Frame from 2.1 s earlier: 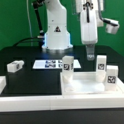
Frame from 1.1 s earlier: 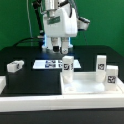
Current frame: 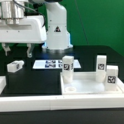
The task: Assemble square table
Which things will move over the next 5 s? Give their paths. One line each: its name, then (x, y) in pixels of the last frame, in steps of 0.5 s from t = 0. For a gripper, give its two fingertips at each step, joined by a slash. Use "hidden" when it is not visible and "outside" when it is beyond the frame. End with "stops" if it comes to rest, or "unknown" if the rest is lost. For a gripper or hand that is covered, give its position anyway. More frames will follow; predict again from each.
white table leg: (15, 66) (15, 66) (15, 66) (15, 66) (15, 66) (15, 66) (16, 58) (16, 52) (15, 52) (21, 46) (32, 42)
gripper: (10, 56)/(26, 57) (2, 58)/(15, 58) (1, 58)/(14, 58) (2, 63)/(14, 64) (8, 65)/(19, 66) (11, 65)/(16, 66) (11, 65)/(16, 66) (11, 49)/(18, 49) (10, 51)/(16, 52) (18, 42)/(26, 42) (26, 40)/(35, 40)

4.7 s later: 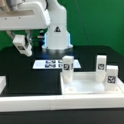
white table leg: (22, 45) (39, 39) (43, 41) (47, 43) (52, 48) (59, 57) (66, 66) (70, 72) (70, 74) (69, 74) (67, 75)
white square tabletop with legs: (91, 84) (91, 84) (91, 84) (91, 84) (91, 84) (91, 84) (91, 84) (91, 84) (90, 84) (89, 84) (87, 84)
gripper: (18, 43)/(26, 43) (34, 35)/(44, 34) (33, 34)/(43, 34) (46, 38)/(56, 38) (49, 45)/(60, 45) (62, 58)/(72, 59) (65, 63)/(76, 64) (67, 67)/(77, 68) (66, 68)/(77, 69) (65, 68)/(76, 69) (65, 69)/(75, 70)

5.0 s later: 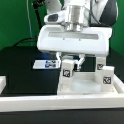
white table leg: (67, 75) (69, 75) (67, 76) (66, 76) (66, 76) (66, 76) (66, 76) (66, 76) (67, 77) (69, 78) (69, 78)
white square tabletop with legs: (87, 84) (89, 84) (89, 84) (89, 84) (89, 84) (89, 84) (89, 84) (89, 84) (90, 84) (90, 84) (89, 85)
gripper: (65, 69)/(75, 70) (66, 70)/(76, 71) (59, 69)/(82, 71) (58, 68)/(81, 71) (53, 58)/(76, 57) (58, 58)/(81, 56) (55, 68)/(77, 68) (60, 73)/(74, 74) (64, 73)/(71, 75) (70, 75)/(70, 77) (71, 73)/(77, 77)

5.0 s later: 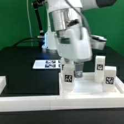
white table leg: (69, 78) (69, 78) (69, 78) (69, 78) (69, 79) (70, 79) (70, 79) (70, 79) (71, 79) (72, 79) (73, 80)
white square tabletop with legs: (89, 85) (89, 85) (89, 85) (90, 84) (90, 85) (90, 85) (90, 85) (90, 85) (91, 85) stops
gripper: (71, 73)/(77, 77) (67, 73)/(81, 76) (61, 74)/(81, 76) (67, 75)/(74, 76) (70, 74)/(70, 77) (70, 74)/(75, 78) (65, 75)/(83, 77) (60, 76)/(80, 76) (66, 76)/(75, 77) (68, 75)/(69, 78) (70, 74)/(68, 78)

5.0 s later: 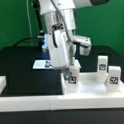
gripper: (70, 74)/(68, 78) (64, 73)/(79, 77) (60, 75)/(83, 75) (65, 75)/(77, 76) (68, 75)/(74, 77) (70, 75)/(68, 78) (70, 73)/(73, 79) (67, 74)/(82, 78) (65, 75)/(82, 77) (68, 76)/(75, 78) (73, 75)/(72, 79)

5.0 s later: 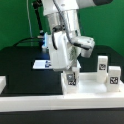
gripper: (73, 75)/(72, 79) (74, 75)/(72, 79) (73, 74)/(83, 80) (64, 76)/(87, 78) (67, 77)/(78, 78) (68, 76)/(74, 79) (74, 75)/(72, 80) (74, 75)/(70, 80) (78, 71)/(71, 79) (84, 45)/(77, 51) (84, 47)/(77, 54)

